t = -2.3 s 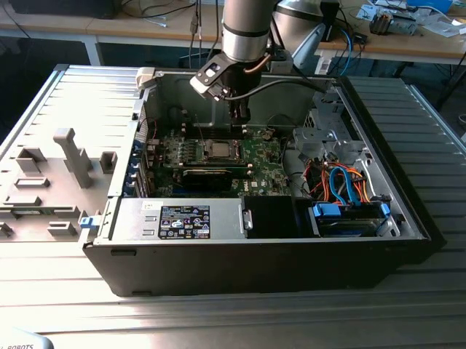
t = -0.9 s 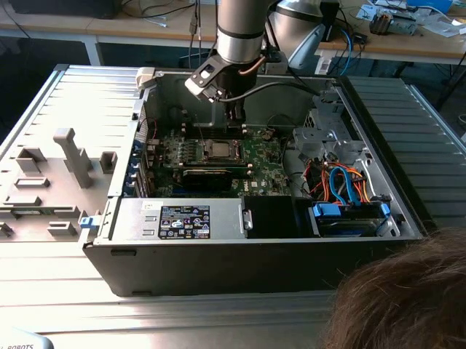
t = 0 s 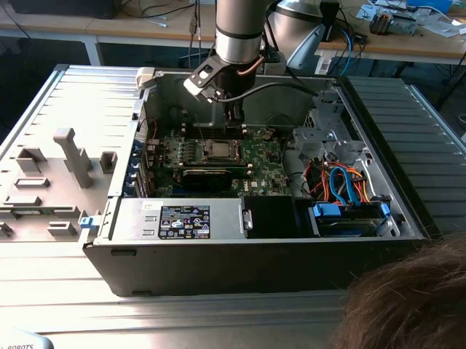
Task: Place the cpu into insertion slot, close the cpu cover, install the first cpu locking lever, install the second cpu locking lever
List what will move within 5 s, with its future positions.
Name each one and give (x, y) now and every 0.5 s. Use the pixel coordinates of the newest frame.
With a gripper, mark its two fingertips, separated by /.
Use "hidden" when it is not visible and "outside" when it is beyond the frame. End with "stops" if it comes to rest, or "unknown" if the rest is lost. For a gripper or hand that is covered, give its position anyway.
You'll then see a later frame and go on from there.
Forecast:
metal CPU socket cover: (232, 145) (232, 145) (232, 145) (232, 145) (231, 145) (230, 145) (230, 145) (227, 146) (224, 147) stops
gripper: (230, 134)/(230, 133) (229, 134)/(229, 134) (228, 134)/(228, 134) (227, 134)/(227, 134) (226, 134)/(226, 134) (225, 134)/(225, 134) (224, 135)/(224, 135) (218, 139)/(218, 139) (216, 143)/(216, 143) (214, 146)/(214, 146) (213, 148)/(213, 148)

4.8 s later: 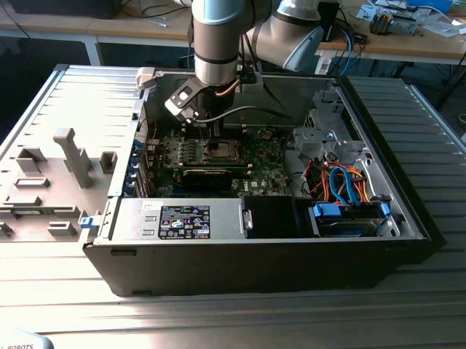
gripper: (213, 148)/(213, 147) (213, 148)/(213, 148) (218, 148)/(218, 148) (224, 146)/(224, 146) (224, 142)/(224, 142) (224, 139)/(224, 139) stops

